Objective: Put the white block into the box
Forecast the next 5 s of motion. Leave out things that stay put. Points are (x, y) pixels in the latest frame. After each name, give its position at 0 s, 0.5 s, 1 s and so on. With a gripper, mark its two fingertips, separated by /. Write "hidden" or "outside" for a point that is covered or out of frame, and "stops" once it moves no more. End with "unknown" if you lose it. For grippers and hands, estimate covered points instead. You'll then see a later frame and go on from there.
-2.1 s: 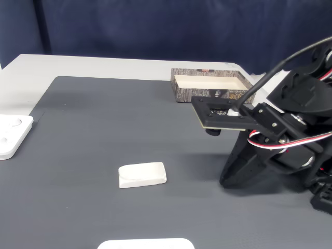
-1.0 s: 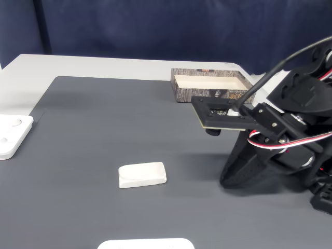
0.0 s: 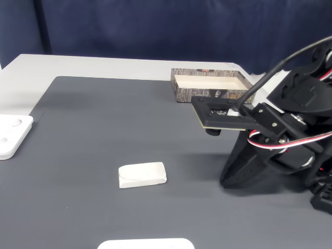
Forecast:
gripper: (241, 193)/(241, 193) (238, 181)/(238, 180) (215, 154)/(214, 153) (187, 154)/(187, 154) (171, 165)/(170, 165) (170, 165)/(170, 165) (170, 163)/(147, 158) (158, 168)/(130, 158) (156, 176)/(129, 166) (156, 177)/(132, 168) (155, 180)/(133, 171)

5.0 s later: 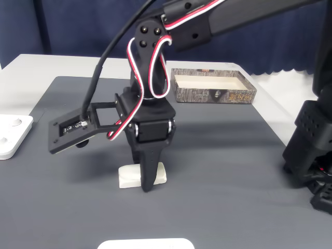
white block: (142, 175) (142, 173) (152, 146) (167, 101) (198, 73) (210, 69) (213, 72) (212, 81) (207, 85) (205, 87) (205, 88)
gripper: (155, 180)/(133, 171) (155, 182)/(142, 177) (165, 157)/(153, 152) (177, 109)/(167, 104) (203, 78)/(201, 73) (208, 75)/(211, 71) (207, 76)/(212, 74) (205, 84)/(212, 82) (200, 86)/(206, 85) (199, 87)/(207, 85) (197, 85)/(214, 80)

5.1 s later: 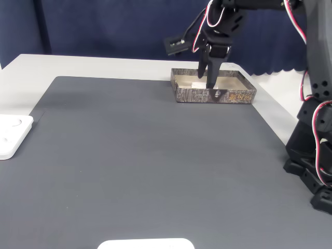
gripper: (196, 82)/(213, 78) (199, 67)/(209, 61) (202, 74)/(201, 72) (194, 112)/(194, 111) (210, 147)/(210, 147) (241, 178)/(241, 178) (237, 182)/(237, 182) (237, 186)/(237, 186) (233, 180)/(233, 180) (234, 182)/(234, 182) (236, 188)/(236, 188)

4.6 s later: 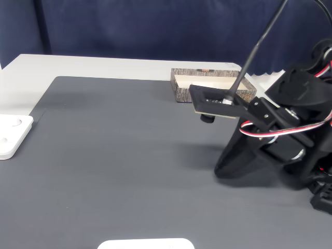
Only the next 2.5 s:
gripper: (235, 184)/(234, 184) (237, 188)/(236, 188) (237, 189)/(237, 189) stops

